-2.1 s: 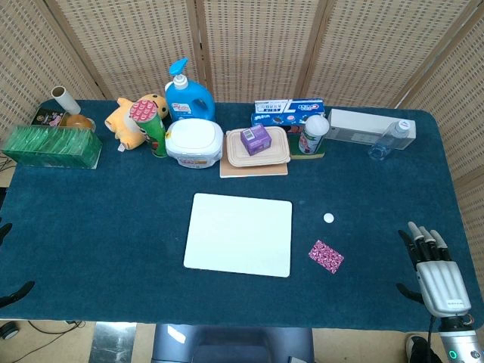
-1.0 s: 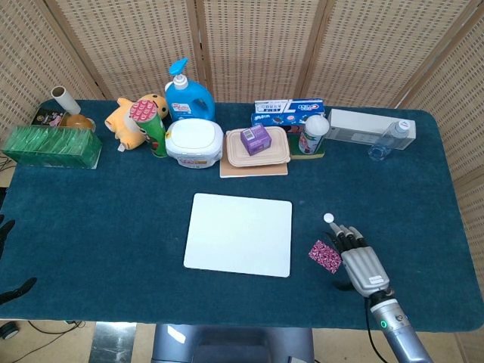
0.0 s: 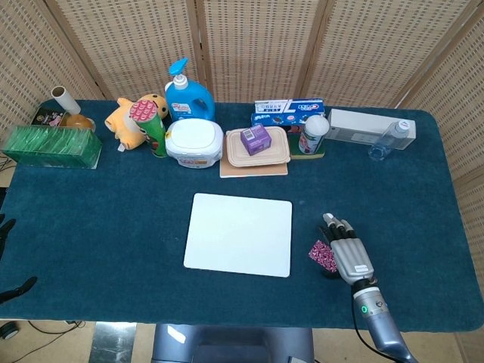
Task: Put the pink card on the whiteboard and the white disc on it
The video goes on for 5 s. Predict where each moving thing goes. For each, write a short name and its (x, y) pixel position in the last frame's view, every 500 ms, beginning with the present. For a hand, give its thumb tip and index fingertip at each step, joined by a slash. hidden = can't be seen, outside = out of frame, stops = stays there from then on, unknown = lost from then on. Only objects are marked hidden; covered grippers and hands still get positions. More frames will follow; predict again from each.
pink patterned card: (326, 256) (326, 256) (326, 256) (326, 256) (326, 256) (326, 256) (326, 256) (326, 256) (324, 255) (314, 251) (284, 245)
right robot hand: (323, 273)/(320, 227) (323, 271)/(323, 236) (322, 268)/(328, 237) (322, 269)/(329, 239) (323, 269)/(330, 241) (323, 269)/(331, 243) (324, 268)/(333, 244) (323, 268)/(332, 245) (321, 267)/(331, 245) (312, 264)/(321, 242) (285, 259)/(291, 237)

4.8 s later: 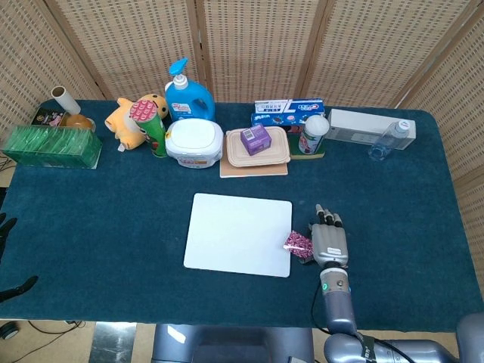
pink patterned card: (301, 246) (259, 244) (239, 244) stops
left robot hand: (37, 277)/(16, 219) (33, 275)/(9, 216) (28, 272)/(2, 215) (25, 272)/(1, 215) (26, 273)/(1, 216) (29, 274)/(2, 216) (30, 274)/(5, 216) (33, 275)/(9, 216) stops
right robot hand: (300, 259)/(308, 237) (261, 258)/(265, 237) (241, 256)/(245, 236) (244, 252)/(240, 212) (266, 240)/(261, 197) (302, 231)/(299, 194) (327, 227)/(324, 198) (332, 225)/(333, 202) (330, 225)/(330, 204) (330, 223)/(330, 208) (330, 223)/(330, 209)

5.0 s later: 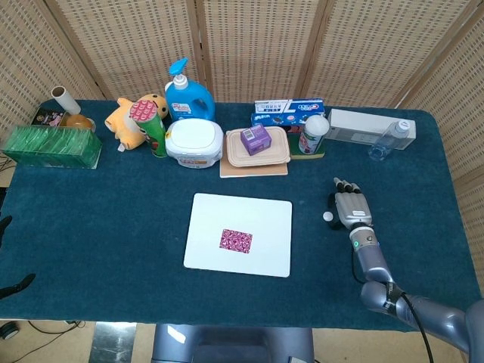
white disc: (327, 216) (326, 217) (316, 217) (276, 231) (250, 239) (243, 240) (236, 241) (232, 239) stops
right robot hand: (330, 223)/(330, 209) (327, 224)/(328, 211) (318, 224)/(318, 211) (279, 238)/(277, 224) (253, 246)/(250, 232) (247, 247)/(244, 233) (240, 248)/(237, 234) (236, 246)/(233, 232) (238, 244)/(231, 219) (259, 239)/(248, 202) (309, 236)/(305, 191)

